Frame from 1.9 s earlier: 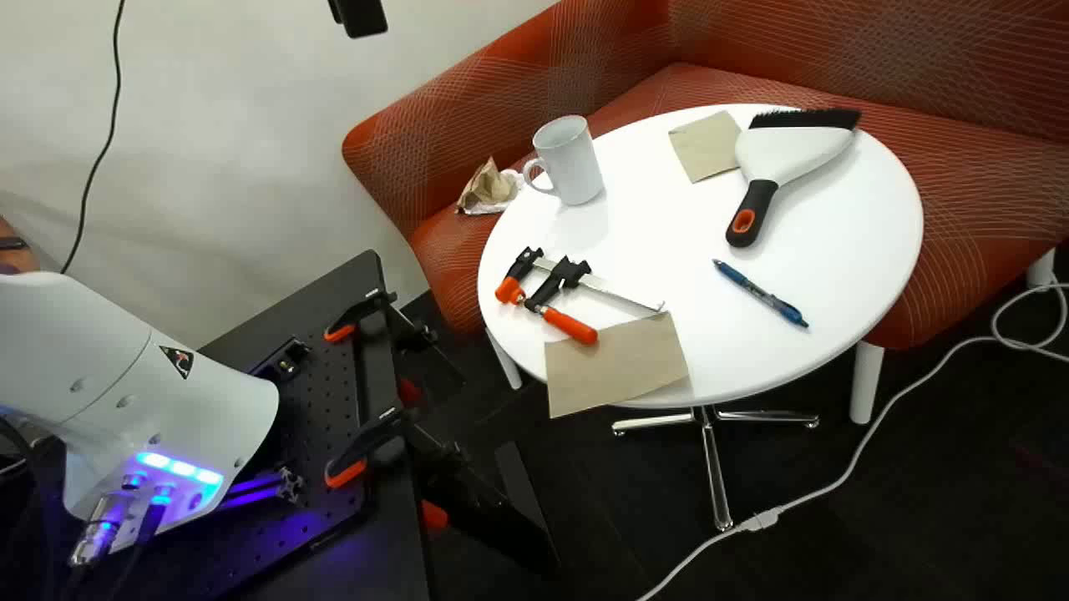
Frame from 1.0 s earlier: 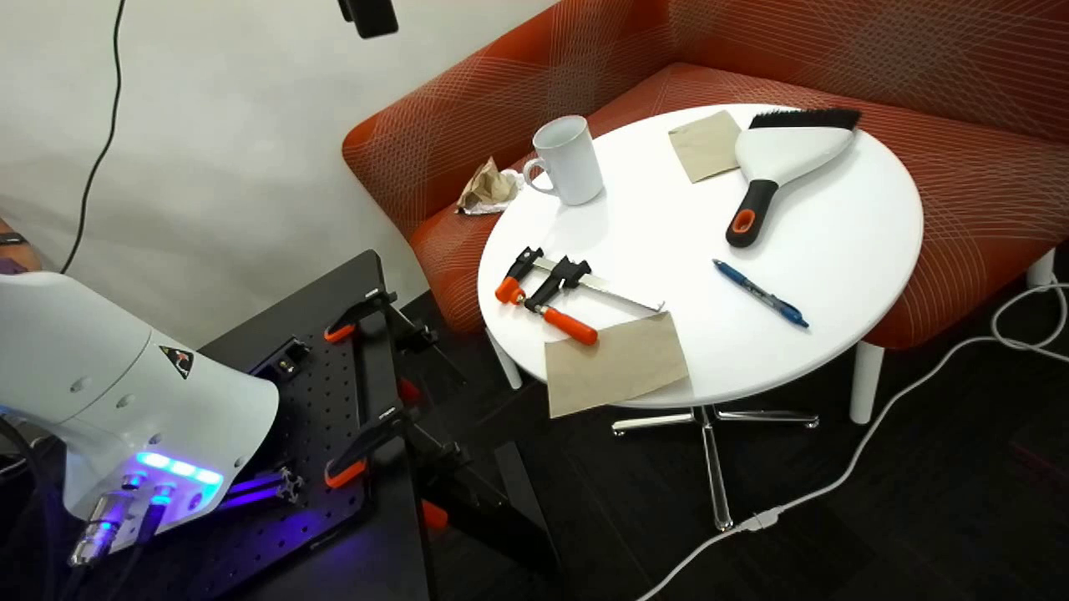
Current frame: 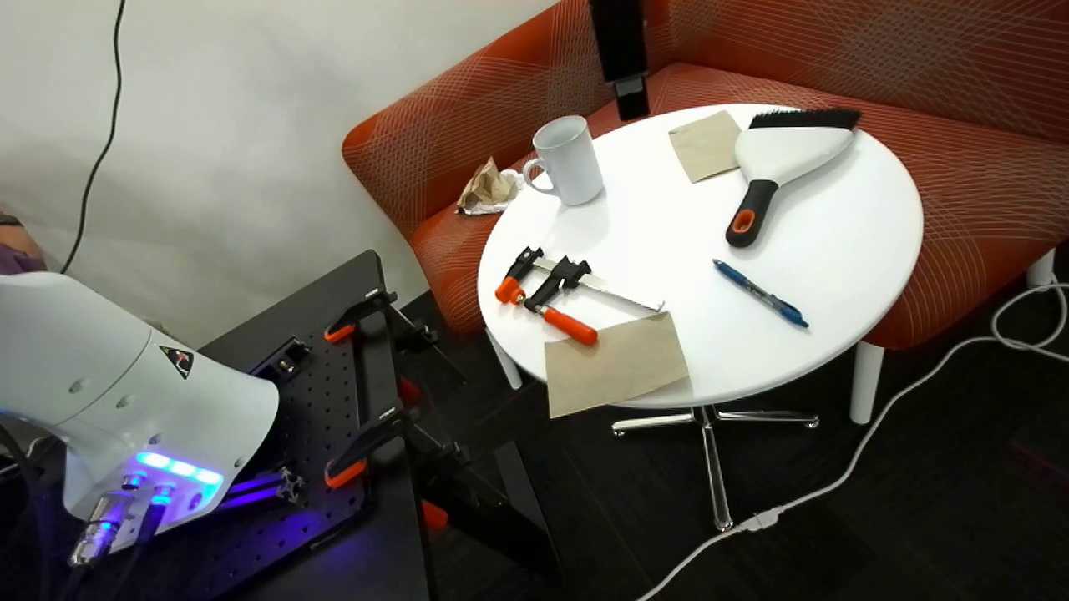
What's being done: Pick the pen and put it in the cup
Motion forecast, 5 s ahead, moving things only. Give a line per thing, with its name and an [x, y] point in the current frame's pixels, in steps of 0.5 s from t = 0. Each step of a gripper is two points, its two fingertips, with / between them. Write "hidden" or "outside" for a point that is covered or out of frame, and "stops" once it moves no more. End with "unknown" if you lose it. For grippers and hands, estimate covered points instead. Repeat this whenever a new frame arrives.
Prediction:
blue pen: [762, 294] [762, 294] [762, 294] [762, 294] [762, 294] [762, 294] [762, 294] [762, 294] [762, 293] [764, 284] [765, 243]
gripper: [639, 113]/[631, 54] [679, 157]/[699, 93] [708, 187]/[744, 125] [716, 189]/[754, 127] [727, 227]/[782, 168] [740, 271]/[803, 221] [749, 301]/[813, 257] [754, 321]/[816, 279] [775, 323]/[810, 299] [791, 312]/[802, 304] [800, 261]/[810, 252]

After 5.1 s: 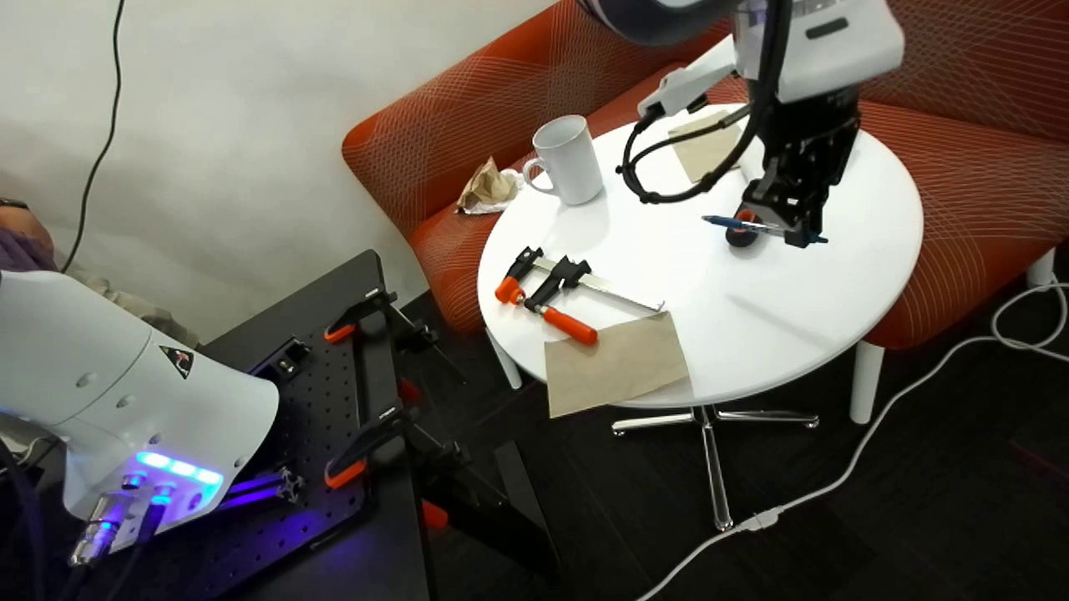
blue pen: [765, 229] [715, 154] [640, 94] [580, 60] [551, 51] [545, 53] [569, 60] [582, 61] [570, 56] [555, 51] [518, 46]
gripper: [800, 241]/[809, 232] [761, 152]/[764, 143] [682, 74]/[681, 69] [618, 32]/[613, 31] [592, 23]/[582, 25] [591, 27]/[581, 28] [610, 33]/[598, 35] [616, 37]/[602, 40] [591, 29]/[578, 33] [549, 19]/[537, 24] [500, 9]/[489, 13]

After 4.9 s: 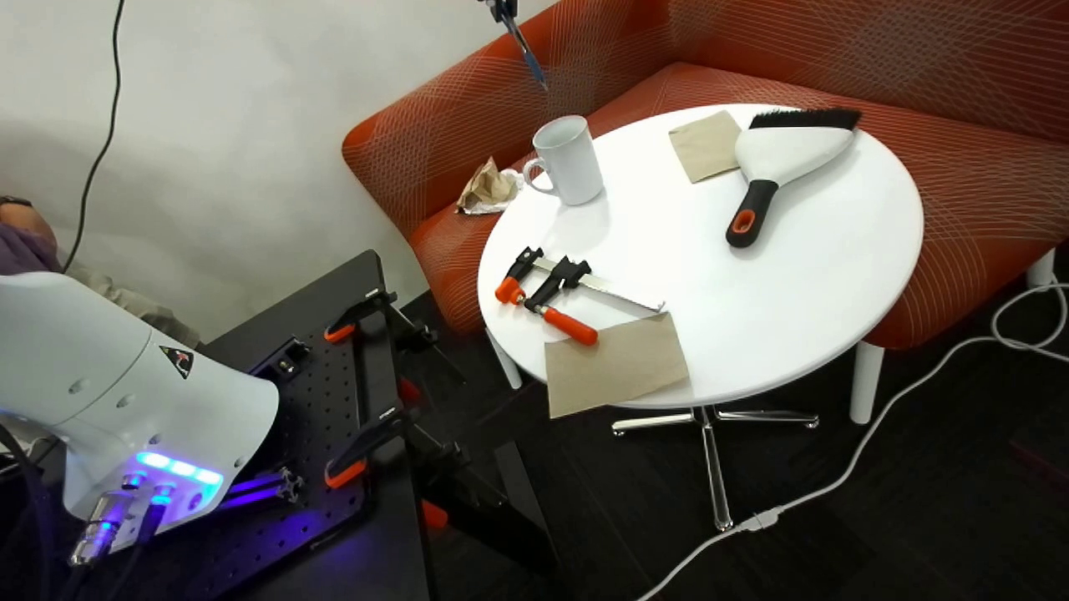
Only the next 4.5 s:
blue pen: [523, 48] [505, 41] [513, 47] [515, 53] [517, 61] [521, 74] [532, 92] [542, 109] [551, 131] [560, 152]
gripper: [511, 12]/[500, 17] [488, 2]/[477, 6] [494, 9]/[484, 14] [494, 16]/[485, 21] [499, 27]/[491, 33] [506, 44]/[498, 50] [518, 61]/[510, 66] [528, 78]/[520, 83] [544, 103]/[535, 107] [558, 87]/[526, 105]

